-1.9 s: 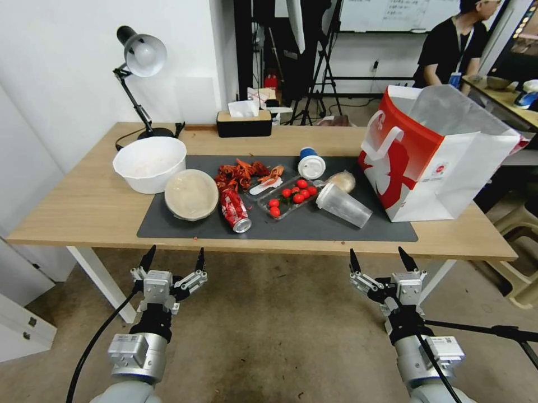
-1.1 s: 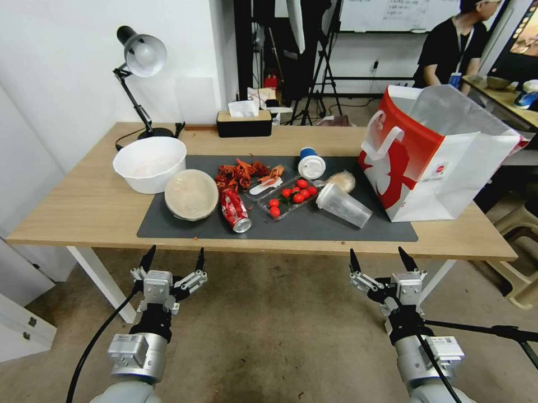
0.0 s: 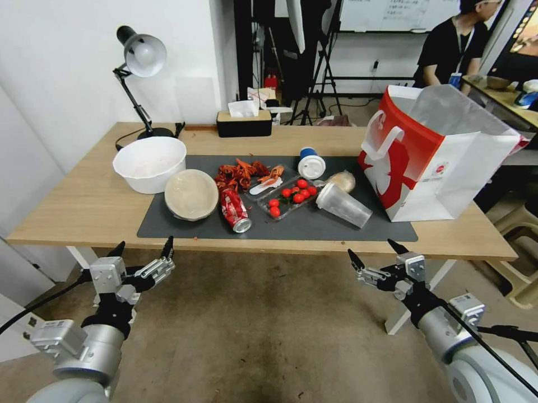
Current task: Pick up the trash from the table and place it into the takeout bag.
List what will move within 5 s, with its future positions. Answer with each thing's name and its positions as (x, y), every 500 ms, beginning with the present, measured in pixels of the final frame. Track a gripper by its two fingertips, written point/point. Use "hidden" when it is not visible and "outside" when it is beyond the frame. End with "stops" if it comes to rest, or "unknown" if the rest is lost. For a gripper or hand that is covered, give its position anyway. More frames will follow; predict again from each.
robot's left gripper: (126, 243)/(172, 238) (128, 244)/(173, 239) (129, 245)/(174, 240) (134, 246)/(178, 241) (139, 247)/(181, 242) (150, 247)/(191, 245) (151, 247)/(192, 244) (149, 248)/(189, 245) (147, 248)/(188, 244) stops
robot's right gripper: (387, 241)/(349, 251) (388, 242)/(350, 252) (390, 239)/(351, 248) (393, 225)/(354, 232) (397, 206)/(360, 212) (391, 195)/(358, 208) (385, 190)/(354, 205) (371, 186)/(345, 202) (359, 196)/(336, 210) (356, 204)/(338, 215) (353, 205)/(345, 210)

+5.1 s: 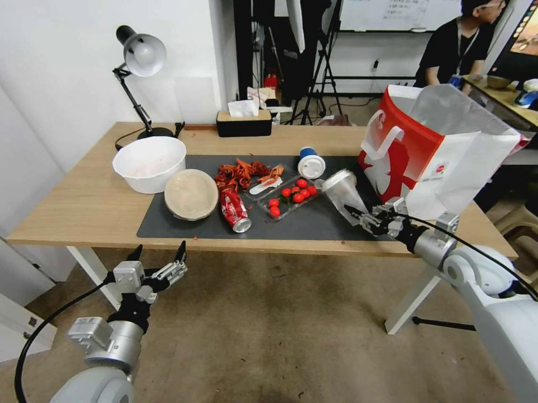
clear plastic cup with lid: (346, 196) (369, 146) (427, 85) (459, 74) (458, 87) hidden hidden hidden hidden hidden hidden
robot's right gripper: (354, 203)/(347, 207) (356, 186)/(355, 187) (418, 92)/(416, 93) (473, 88)/(471, 88) (473, 99)/(447, 97) (454, 100)/(413, 100) (435, 107)/(396, 112) (428, 131)/(387, 139) (437, 191)/(394, 197) (435, 222)/(394, 223) (426, 249)/(386, 249)

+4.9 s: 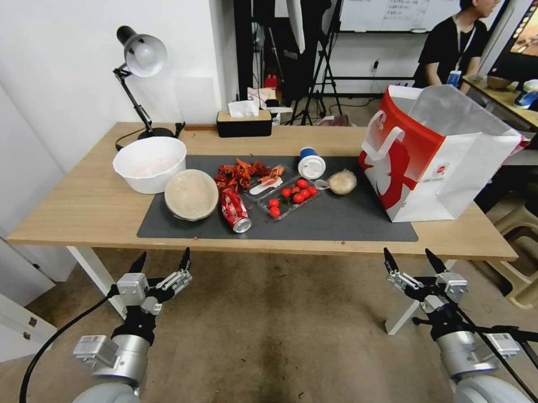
robot's right gripper: (426, 248)/(386, 248) (422, 252)/(382, 251) (419, 251)/(379, 251) (404, 227)/(365, 230) (387, 202)/(348, 207) (379, 191)/(341, 196) (376, 174)/(339, 176) (370, 180)/(336, 179) (367, 179)/(335, 175) (364, 181)/(333, 177) (356, 184)/(337, 182)

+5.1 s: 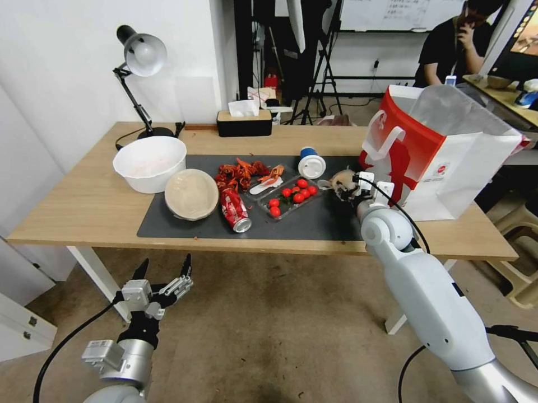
bun in plastic wrap: (343, 182) (348, 182) (360, 171) (415, 127) (470, 83) (472, 91) hidden hidden hidden hidden hidden
robot's left gripper: (151, 260)/(190, 255) (149, 257)/(189, 252) (148, 253)/(188, 248) stops
robot's right gripper: (355, 186)/(340, 183) (353, 182)/(352, 182) (373, 167)/(371, 167) (408, 125)/(406, 125) (493, 73)/(491, 73) (489, 95)/(475, 95) (501, 99)/(456, 98) (497, 99)/(442, 98) (442, 107)/(394, 113) (421, 158)/(377, 162) (423, 196)/(380, 199)

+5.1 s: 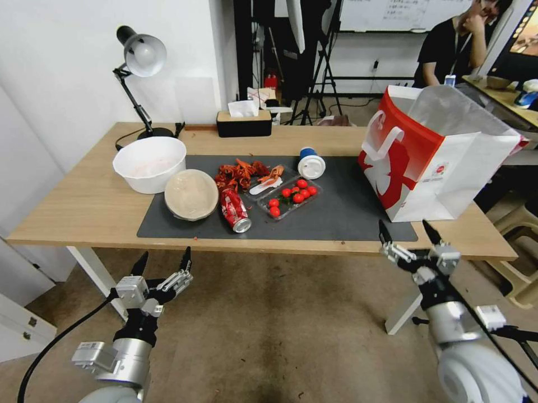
robot's right gripper: (423, 203)/(381, 206) (423, 251)/(381, 249) (418, 251)/(376, 251) (406, 224)/(366, 224) (385, 189)/(345, 191) (368, 175)/(330, 178) (350, 159)/(315, 160) (332, 142)/(299, 141) (327, 149)/(296, 149) (325, 154)/(295, 155) (327, 154)/(297, 156)

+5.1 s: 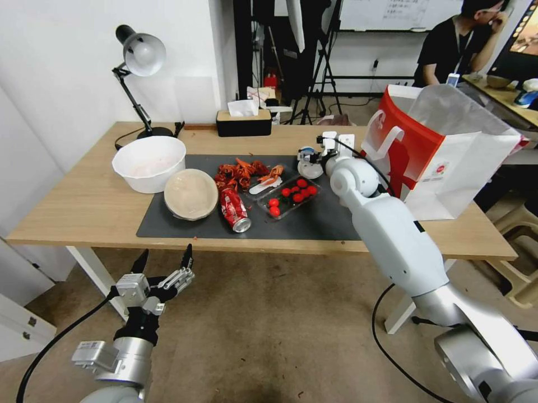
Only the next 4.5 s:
blue paper cup with white lid: (311, 164) (311, 164) (311, 164) (311, 164) (310, 163) (311, 163) (312, 162) (314, 161) (322, 159) (330, 152)
robot's right gripper: (327, 154)/(297, 155) (330, 147)/(300, 148) (327, 150)/(297, 152) (328, 156)/(299, 156) (327, 159)/(298, 160) (325, 161)/(297, 162) (324, 164)/(301, 165) (321, 163)/(302, 163) (333, 160)/(313, 160) (341, 156)/(318, 157)

